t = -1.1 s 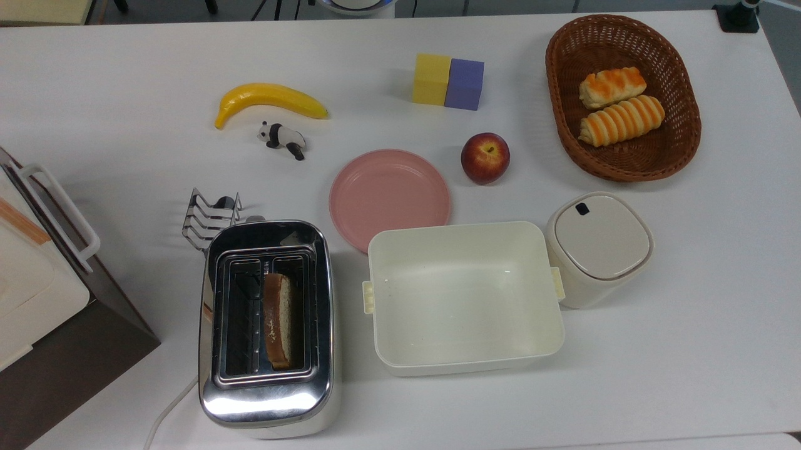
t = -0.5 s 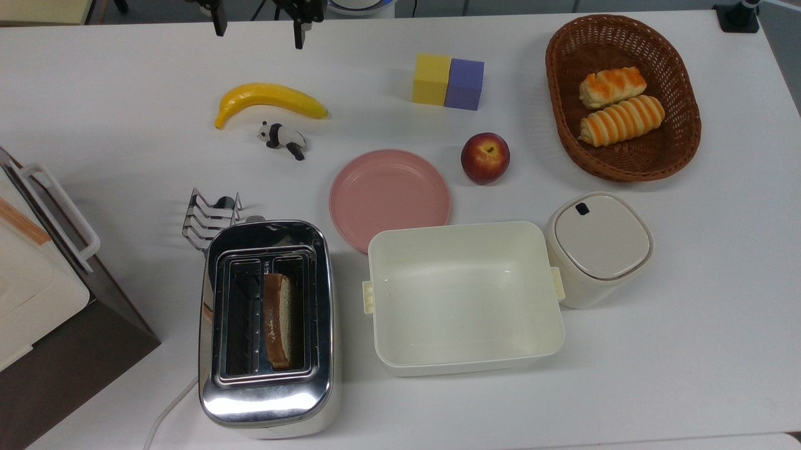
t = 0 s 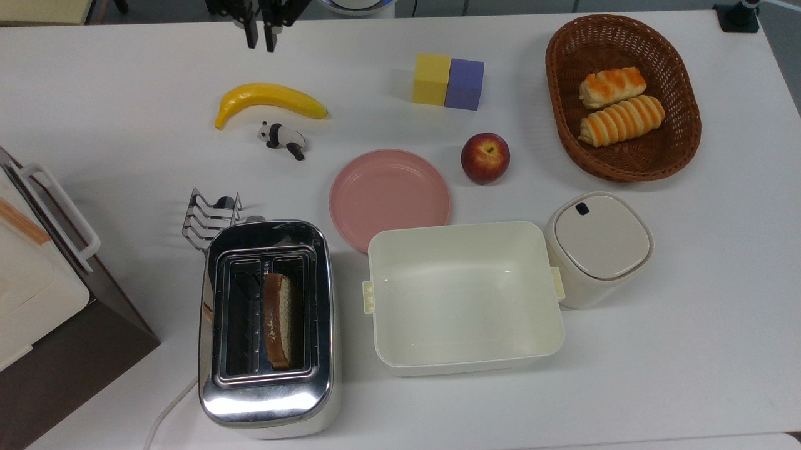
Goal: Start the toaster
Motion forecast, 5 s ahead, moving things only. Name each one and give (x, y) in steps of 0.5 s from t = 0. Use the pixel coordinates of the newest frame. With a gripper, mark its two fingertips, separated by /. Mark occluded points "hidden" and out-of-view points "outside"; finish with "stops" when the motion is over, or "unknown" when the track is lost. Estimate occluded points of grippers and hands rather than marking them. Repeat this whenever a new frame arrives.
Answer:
gripper: (255, 45)/(271, 48) (267, 78)/(268, 79) (277, 156)/(278, 156) (263, 184)/(264, 184) (250, 201)/(251, 201) (251, 212)/(251, 212) (248, 215)/(248, 216) (253, 219)/(254, 219) (255, 225)/(256, 225) (257, 230)/(257, 230) (258, 236)/(259, 236)

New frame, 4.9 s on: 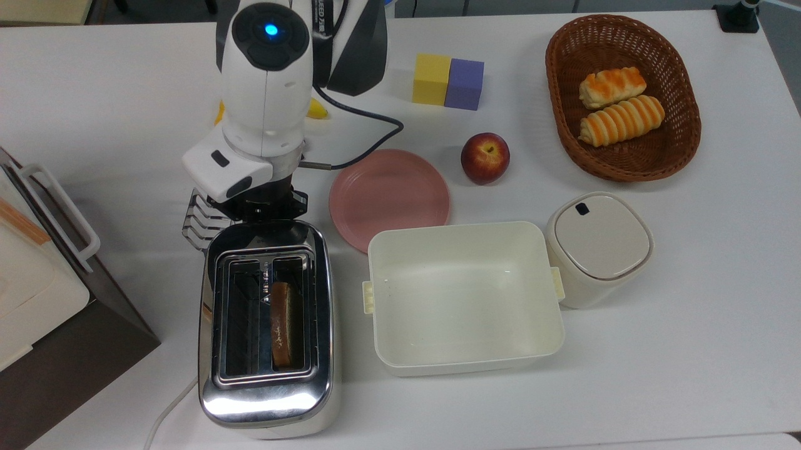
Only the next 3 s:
gripper: (258, 235)/(258, 235) (259, 238)/(259, 238) (259, 240)/(260, 240) (254, 237)/(255, 237) (229, 156)/(230, 156) (260, 37)/(261, 37) (256, 12)/(259, 12)

